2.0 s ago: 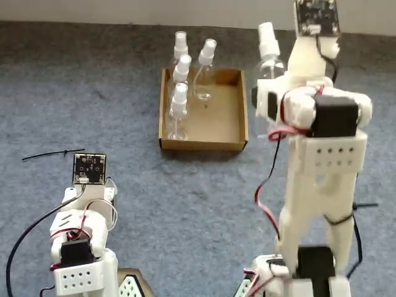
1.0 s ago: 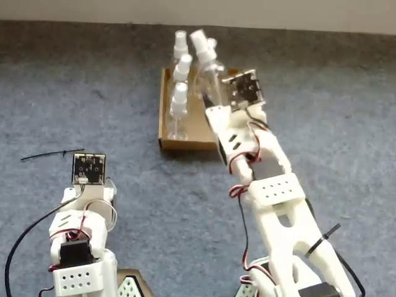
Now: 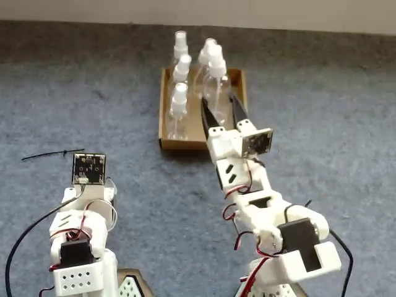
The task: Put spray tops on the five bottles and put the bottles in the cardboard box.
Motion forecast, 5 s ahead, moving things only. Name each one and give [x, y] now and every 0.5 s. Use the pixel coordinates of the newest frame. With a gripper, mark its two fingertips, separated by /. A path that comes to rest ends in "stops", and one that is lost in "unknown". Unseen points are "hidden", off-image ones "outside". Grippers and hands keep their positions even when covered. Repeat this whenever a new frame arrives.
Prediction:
clear spray bottle: [217, 87] [244, 100] [234, 119] [209, 138] [210, 143] [209, 146] [213, 145] [217, 147] [222, 143] [232, 108] [220, 70]
left gripper: [107, 183]/[110, 189] [99, 163]/[101, 172] [118, 141]/[119, 151] [175, 129]/[171, 137] [191, 124]/[187, 132] [190, 117]/[187, 127] [198, 120]/[195, 129] [205, 123]/[201, 133] [191, 119]/[187, 128] [114, 118]/[113, 126] [94, 158]/[97, 165]
right gripper: [203, 98]/[232, 95] [228, 111]/[259, 108] [217, 131]/[251, 125] [194, 156]/[229, 142] [196, 160]/[231, 146] [196, 162]/[230, 148] [199, 162]/[233, 148] [201, 161]/[236, 149] [204, 156]/[241, 145] [214, 118]/[249, 114] [204, 80]/[236, 77]

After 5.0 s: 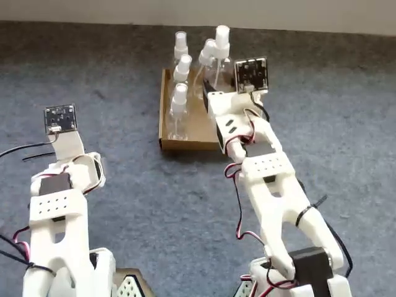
clear spray bottle: [220, 70] [220, 84] [223, 89] [224, 94] [225, 98] [226, 99] [228, 101] [230, 105] [231, 109] stops
right gripper: [204, 80]/[236, 77] [205, 91]/[233, 90] [208, 96]/[236, 95] [209, 102]/[236, 101] [210, 107]/[236, 106] [211, 108]/[237, 108] [213, 109]/[240, 109] [215, 114]/[241, 113] [217, 116]/[243, 116] [216, 117]/[245, 115] [215, 118]/[247, 115]

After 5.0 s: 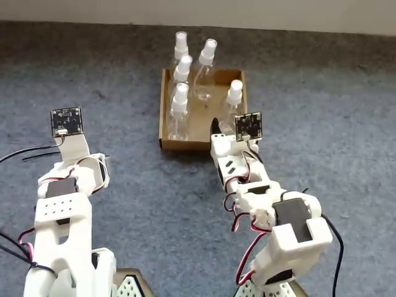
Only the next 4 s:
left gripper: [98, 158]/[101, 165] [98, 158]/[101, 165] [98, 158]/[101, 165] [97, 153]/[98, 160] [78, 153]/[81, 162] [93, 184]/[95, 191] [88, 210]/[91, 217] stops
right gripper: [215, 118]/[247, 115] [224, 113]/[264, 112] [229, 114]/[272, 115] [238, 152]/[246, 151] [243, 163]/[251, 162] [251, 206]/[260, 206] stops

